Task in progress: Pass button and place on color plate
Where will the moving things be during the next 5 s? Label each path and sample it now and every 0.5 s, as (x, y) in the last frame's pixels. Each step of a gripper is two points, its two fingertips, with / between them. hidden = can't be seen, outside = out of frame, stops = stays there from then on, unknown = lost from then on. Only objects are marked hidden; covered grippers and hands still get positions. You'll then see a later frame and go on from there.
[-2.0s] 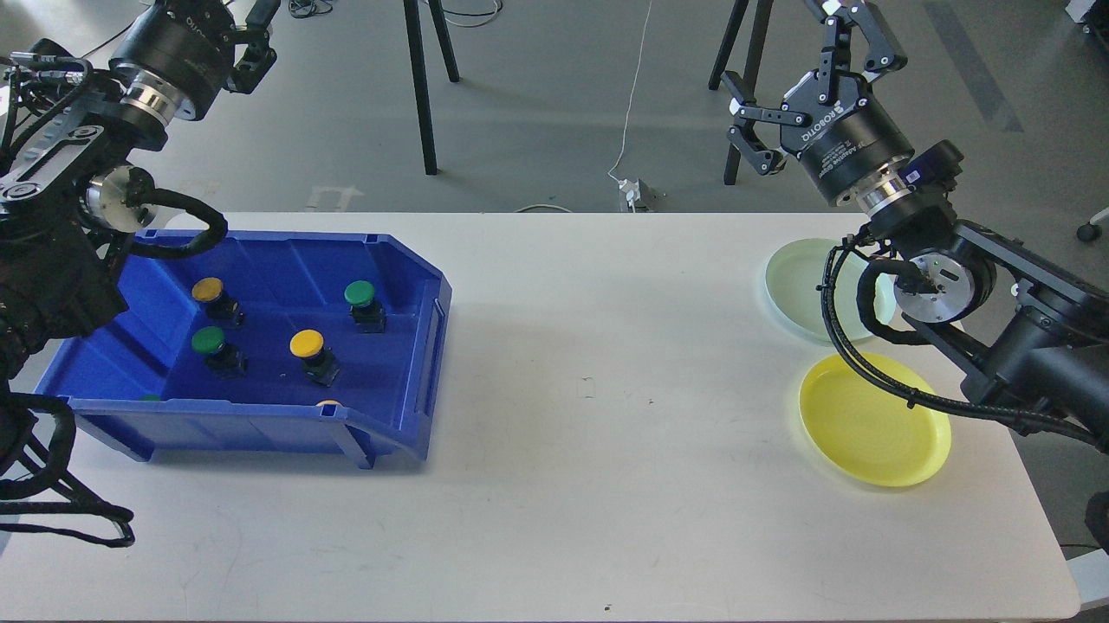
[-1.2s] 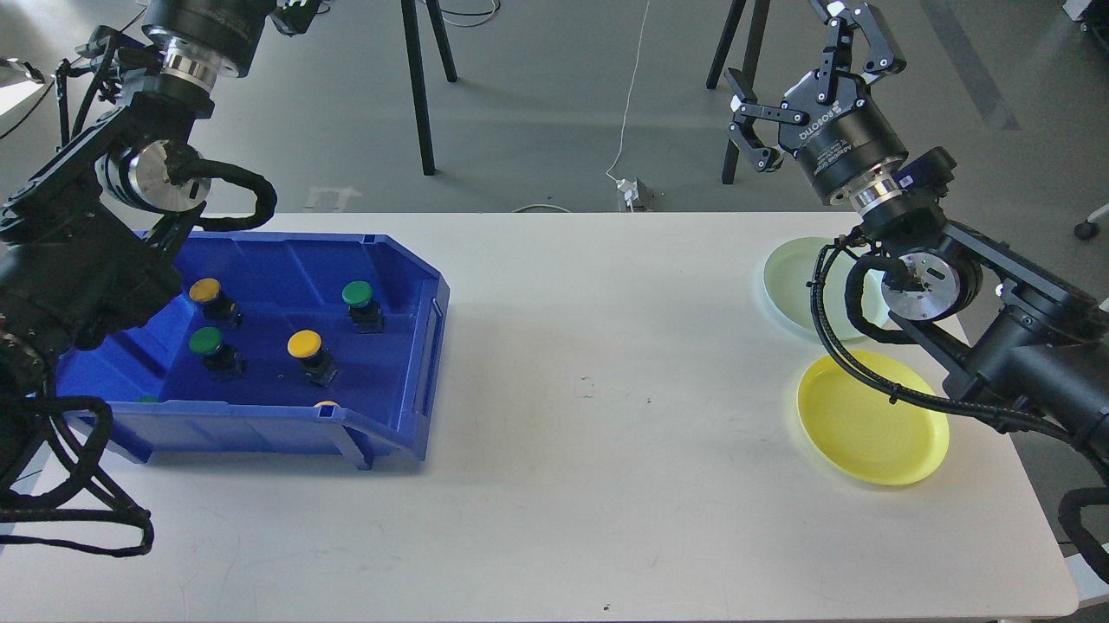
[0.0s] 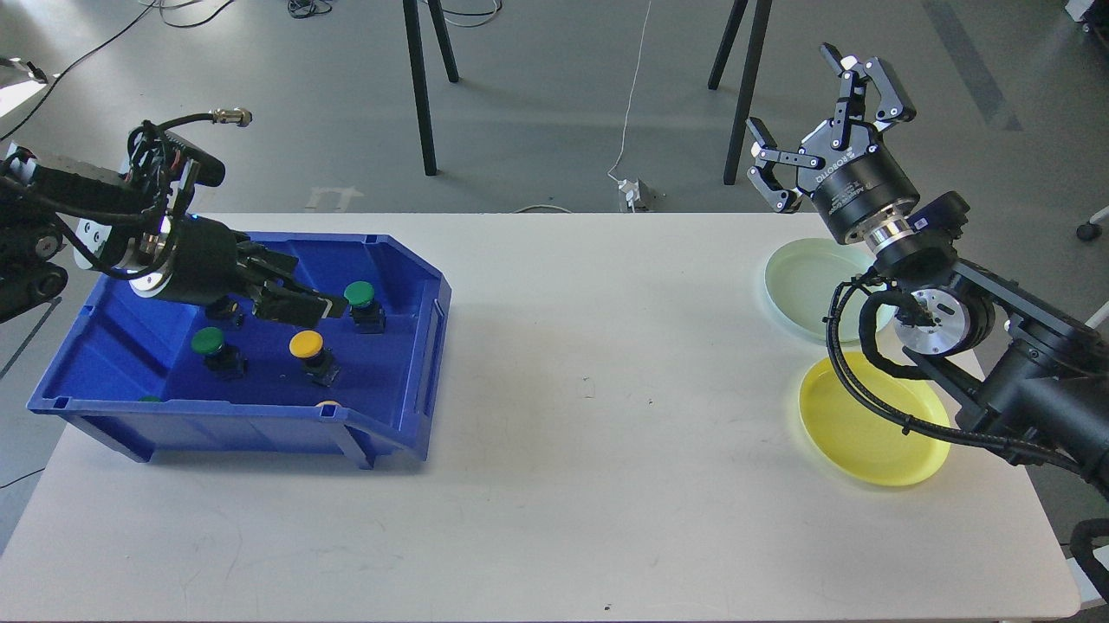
yellow push button: (314, 358) (314, 358) (314, 358) (321, 355) (322, 356) (333, 346) (398, 197) (548, 172) (587, 192) stops
robot's left gripper: (336, 307)/(287, 273) (339, 334)/(288, 307) (343, 344)/(292, 320) (336, 359)/(291, 339) (324, 361)/(307, 353) (329, 345)/(324, 343) (332, 209)/(326, 205) (534, 176)/(531, 183) (564, 190)/(562, 198) stops
robot's right gripper: (823, 50)/(755, 116) (826, 60)/(758, 125) (826, 71)/(759, 135) (825, 77)/(759, 140) (826, 89)/(760, 151) (826, 93)/(761, 155) (849, 86)/(779, 147) (836, 142)/(769, 201) (712, 212)/(669, 274) (646, 165)/(607, 233) (618, 158)/(584, 224)

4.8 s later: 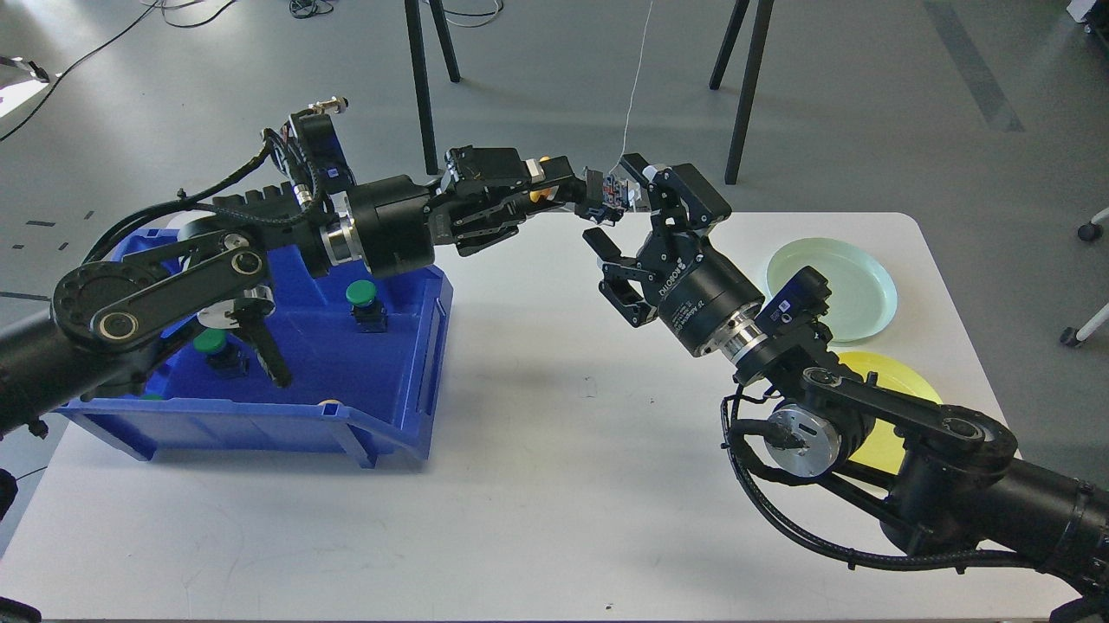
yellow push button: (586, 192) (575, 184) (572, 182) (595, 181) (723, 272) (879, 385) (879, 390) (879, 394) (853, 400) (849, 408) (847, 412)
robot's left gripper: (563, 188)/(561, 195) (560, 184)/(558, 192) (554, 175)/(551, 192) (558, 157)/(548, 215) (550, 149)/(544, 210) (549, 149)/(543, 210) (549, 148)/(543, 209) (548, 148)/(543, 209) (548, 148)/(543, 209) (362, 65)/(384, 136) (164, 62)/(175, 130)
robot's right gripper: (626, 160)/(591, 228) (602, 159)/(574, 213) (581, 182)/(579, 185) (590, 183)/(589, 185) (826, 235)/(826, 235) (902, 382)/(902, 383) (963, 374)/(963, 389) (926, 375)/(925, 406) (911, 355)/(906, 389) (938, 151)/(910, 204) outside/(835, 72)

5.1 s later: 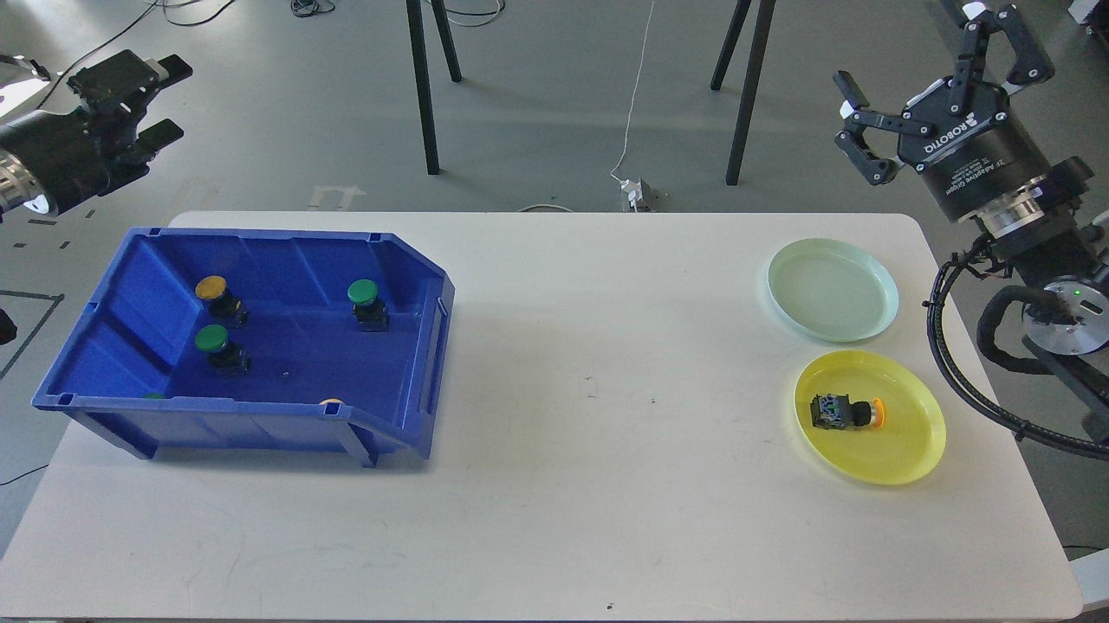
green push button: (218, 353) (218, 353) (219, 353) (221, 352) (222, 351) (222, 351) (229, 354) (236, 356) (238, 356) (241, 340) (265, 315)
robot's left gripper: (185, 78)/(178, 137) (291, 253)/(236, 213) (251, 320)/(198, 278) (248, 343)/(195, 308) (249, 361)/(196, 328) (243, 361)/(188, 330) (247, 358)/(205, 336) (234, 365)/(211, 352) (231, 362)/(218, 355) (234, 352)/(226, 348) (251, 323)/(244, 318)
robot's right gripper: outside/(845, 68) (934, 35)/(845, 106) (929, 48)/(842, 118) (928, 63)/(843, 132) (922, 80)/(839, 147) (920, 96)/(838, 161) (921, 100)/(840, 164) stops

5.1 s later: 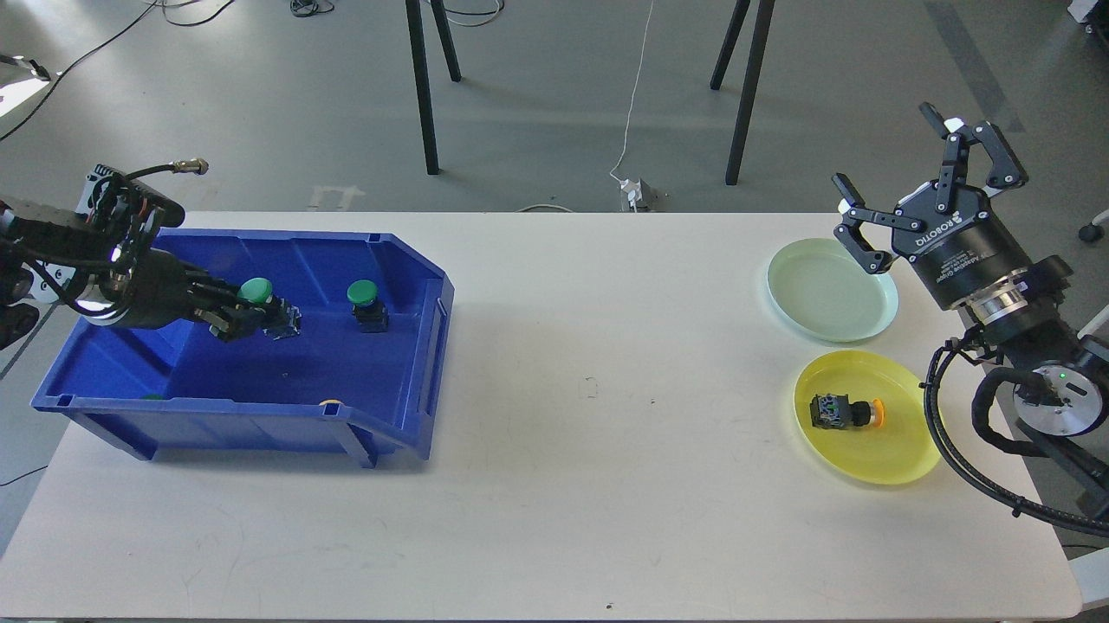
green push button: (270, 310) (352, 179) (550, 189) (553, 182) (548, 177) (548, 175) (548, 174) (547, 172) stops
robot's left gripper: (259, 307)/(252, 302) (327, 185)/(319, 180) (533, 176)/(528, 178) (539, 179)/(534, 183) (537, 174)/(532, 178) (534, 172)/(529, 176) stops
robot's right gripper: (922, 107)/(841, 170) (922, 106)/(841, 170) (770, 160)/(710, 223) (662, 206)/(611, 269) (580, 199)/(529, 264) (605, 190)/(551, 253) (606, 182)/(553, 245) (601, 175)/(549, 238) (587, 161)/(537, 227) (585, 152)/(537, 217) (577, 159)/(534, 224)

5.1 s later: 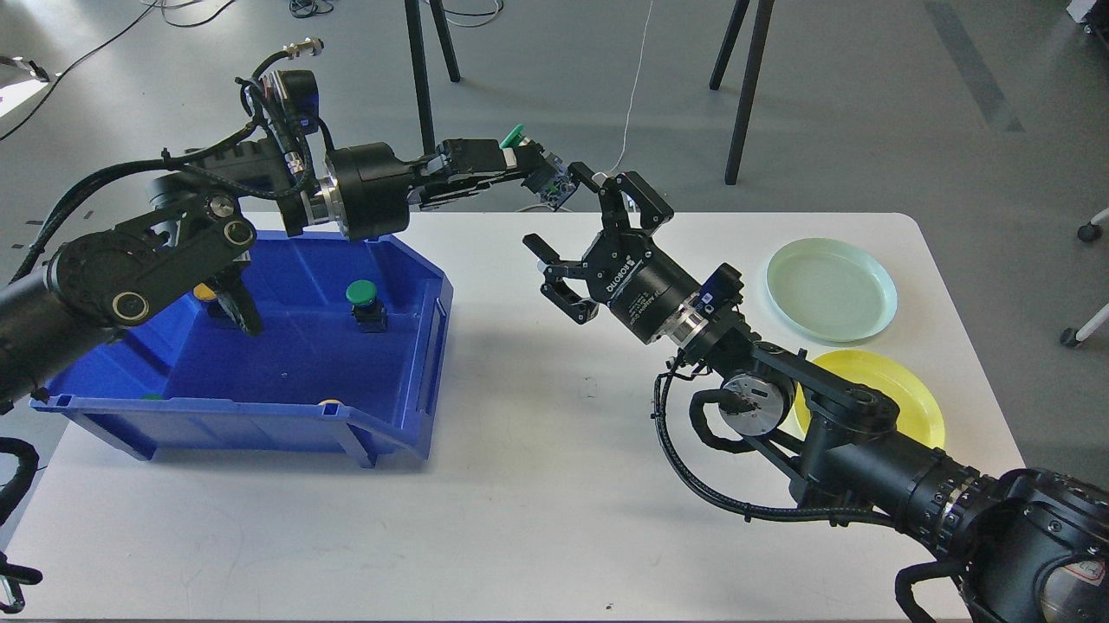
green push button: (541, 168) (537, 166) (537, 166) (537, 166) (535, 164) (531, 168) (530, 170) (695, 166) (875, 163) (911, 236) (869, 247)
robot's left gripper: (528, 166)/(523, 171) (524, 163)/(519, 168) (523, 164)/(518, 169) (522, 165)/(517, 170) (522, 163)/(517, 168) (522, 163)/(516, 169) (516, 120)/(498, 159) (506, 113)/(489, 156) (499, 105)/(484, 152) stops
robot's right gripper: (569, 168)/(528, 234) (567, 170)/(526, 234) (573, 158)/(530, 222) (570, 147)/(531, 206) (553, 156)/(534, 185) (545, 162)/(535, 179) (545, 162)/(535, 179) (611, 117)/(598, 132) (899, 154)/(898, 166) (927, 229)/(938, 238) (877, 234)/(904, 253)

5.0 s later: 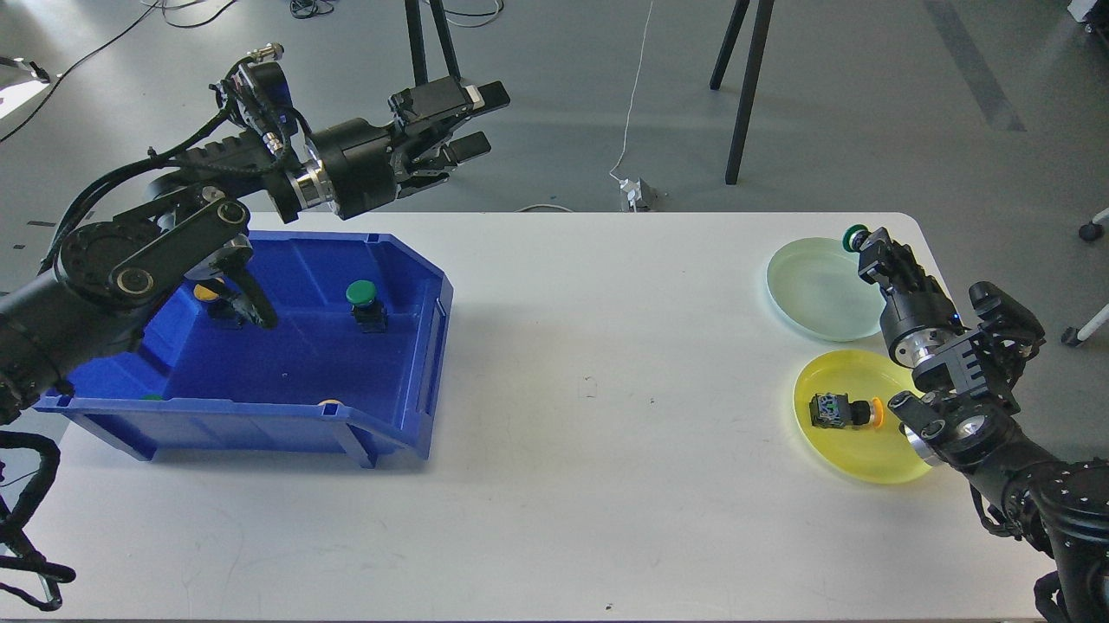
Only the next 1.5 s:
green push button: (868, 247) (853, 284) (838, 310) (825, 331)
robot's left gripper: (499, 104)/(483, 151) (497, 100)/(482, 149) (407, 20)/(416, 88) outside/(287, 56)
robot's right gripper: (877, 234)/(904, 254) (879, 239)/(907, 260) (780, 22)/(753, 80) (761, 12)/(687, 85)

